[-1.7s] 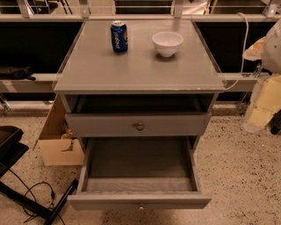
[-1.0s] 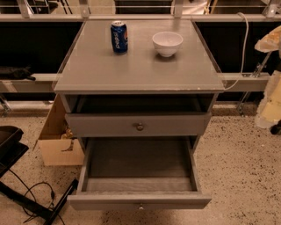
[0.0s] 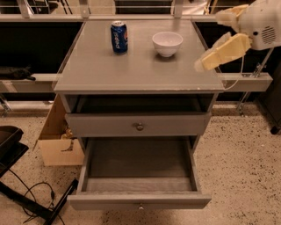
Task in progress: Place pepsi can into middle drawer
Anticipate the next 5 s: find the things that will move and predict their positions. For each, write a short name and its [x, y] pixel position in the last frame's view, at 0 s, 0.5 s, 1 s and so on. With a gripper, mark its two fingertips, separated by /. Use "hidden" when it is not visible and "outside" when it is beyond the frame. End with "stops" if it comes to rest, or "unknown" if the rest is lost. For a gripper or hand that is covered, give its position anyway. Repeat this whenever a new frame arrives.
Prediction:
robot gripper: [197, 67]/[217, 17] [175, 57]/[196, 12] [159, 49]/[182, 10] [145, 43]/[171, 10] [131, 36]/[160, 11] [125, 36]/[151, 18] [118, 35]/[143, 20] [111, 34]/[134, 21] [110, 32]/[127, 22] [108, 30]/[121, 22] [110, 26]/[120, 19]

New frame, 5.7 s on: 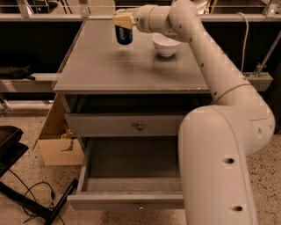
blue pepsi can: [123, 27] [130, 23] [137, 32] [143, 47] [147, 65] [151, 84] [151, 93] [149, 101] [146, 123] [141, 144] [136, 155]
robot gripper: [114, 19]/[124, 11] [120, 14]/[131, 6] [127, 22]/[140, 13] [134, 39]/[148, 28] [138, 59]/[152, 46] [142, 79]/[157, 64] [143, 89]/[158, 74] [141, 97]/[155, 82] [137, 121]/[151, 106] [132, 144]/[145, 128] [128, 156]/[140, 141]

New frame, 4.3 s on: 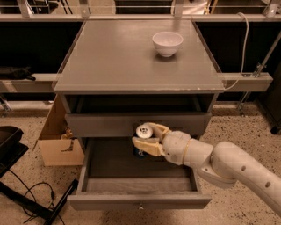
blue pepsi can: [142, 141] [138, 152] [132, 158] [127, 163] [122, 168] [120, 174] [118, 177] stops
robot gripper: [133, 141]/[147, 124] [130, 152]/[141, 137] [125, 159]/[135, 144] [120, 164]/[129, 149] [115, 170]/[123, 154] [113, 176]/[121, 160] [112, 178]/[119, 162] [111, 178]/[118, 162] [111, 178]/[118, 162] [111, 188]/[123, 157] [111, 193]/[126, 154]

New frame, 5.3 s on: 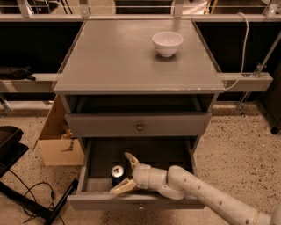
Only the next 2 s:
robot gripper: [111, 192]/[126, 153] [117, 190]/[129, 149] [126, 191]/[132, 145] [136, 192]/[136, 143] [147, 194]/[140, 140]

